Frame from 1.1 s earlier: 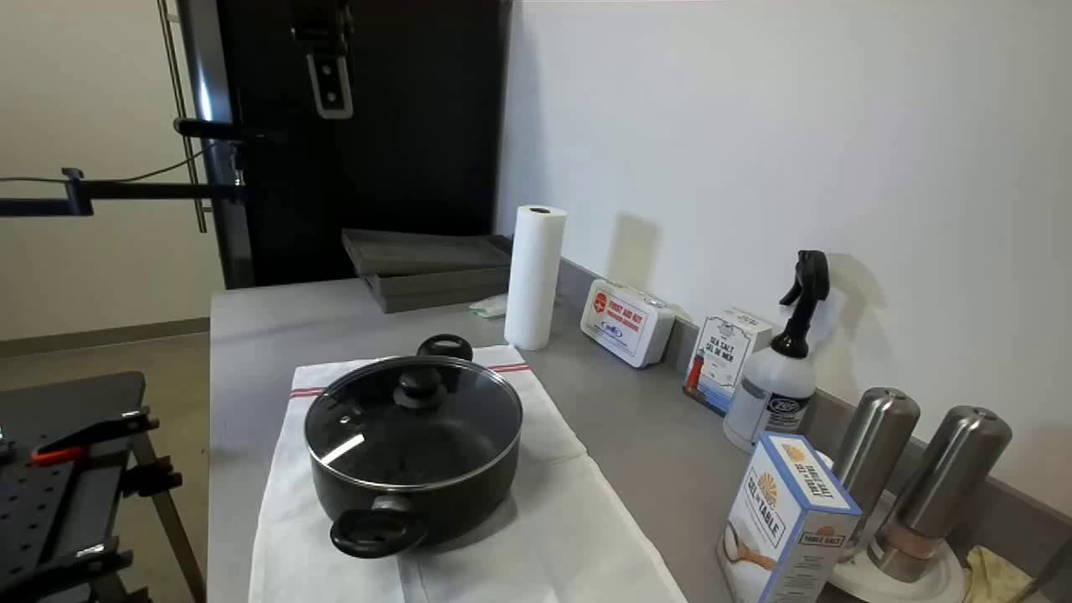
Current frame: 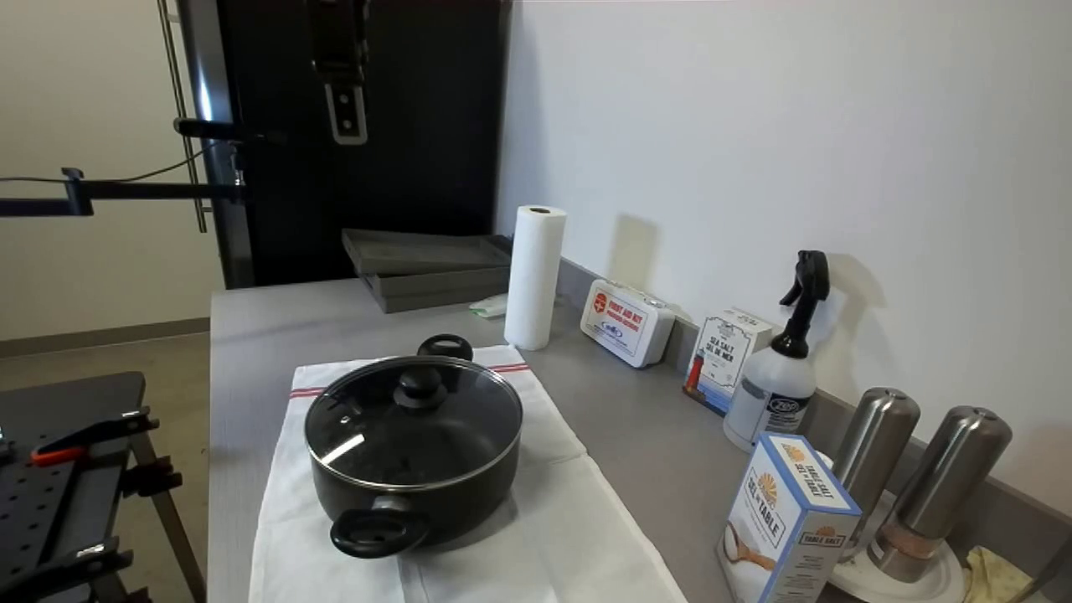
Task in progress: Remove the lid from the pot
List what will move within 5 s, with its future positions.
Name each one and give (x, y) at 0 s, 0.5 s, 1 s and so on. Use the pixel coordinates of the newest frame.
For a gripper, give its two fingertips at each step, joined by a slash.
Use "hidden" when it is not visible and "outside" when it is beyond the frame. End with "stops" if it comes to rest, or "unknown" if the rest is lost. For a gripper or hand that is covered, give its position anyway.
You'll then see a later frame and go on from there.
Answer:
glass lid with black knob: (414, 417) (414, 417) (414, 417) (414, 417) (414, 417) (414, 417) (414, 417) (414, 416) (415, 414) (418, 398) (421, 376)
gripper: (351, 145)/(359, 121) (403, 229)/(407, 203) (433, 300)/(440, 274) (432, 346)/(442, 316) (431, 373)/(444, 337) (417, 393)/(434, 353) (410, 407)/(428, 366) (413, 405)/(423, 383) (414, 405)/(424, 383) (425, 388)/(432, 367) (431, 364)/(434, 347)

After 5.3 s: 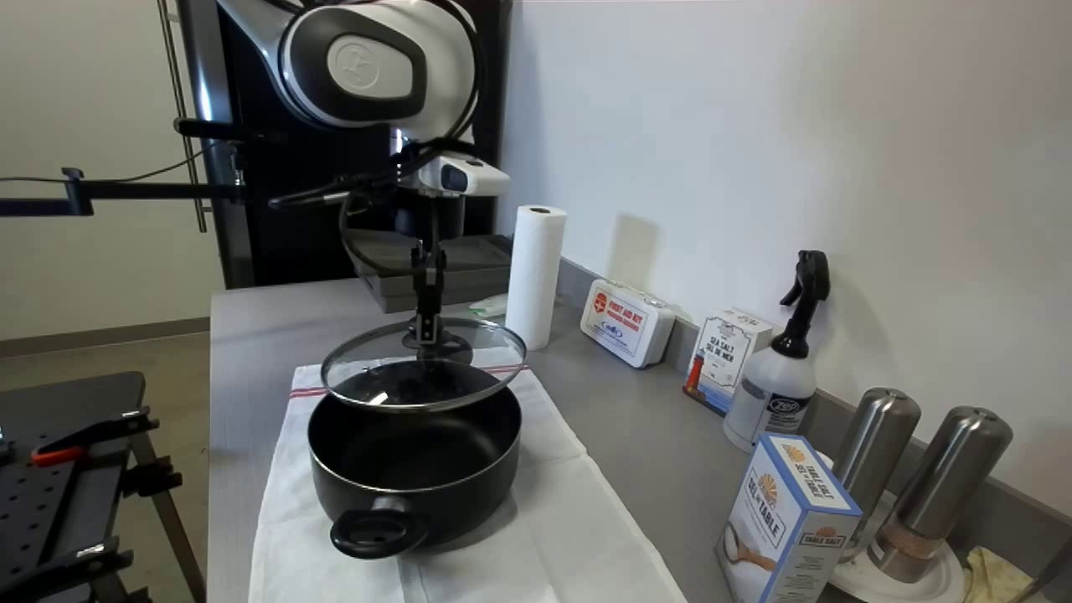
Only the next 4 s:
glass lid with black knob: (424, 362) (402, 338) (378, 325) (364, 328) (367, 333) (356, 346) (367, 362) (372, 375) (372, 375)
gripper: (428, 345)/(426, 331) (410, 320)/(403, 310) (383, 307)/(375, 299) (370, 311)/(362, 303) (369, 319)/(360, 311) (361, 332)/(353, 323) (370, 350)/(362, 340) (378, 365)/(371, 353) (380, 368)/(372, 355)

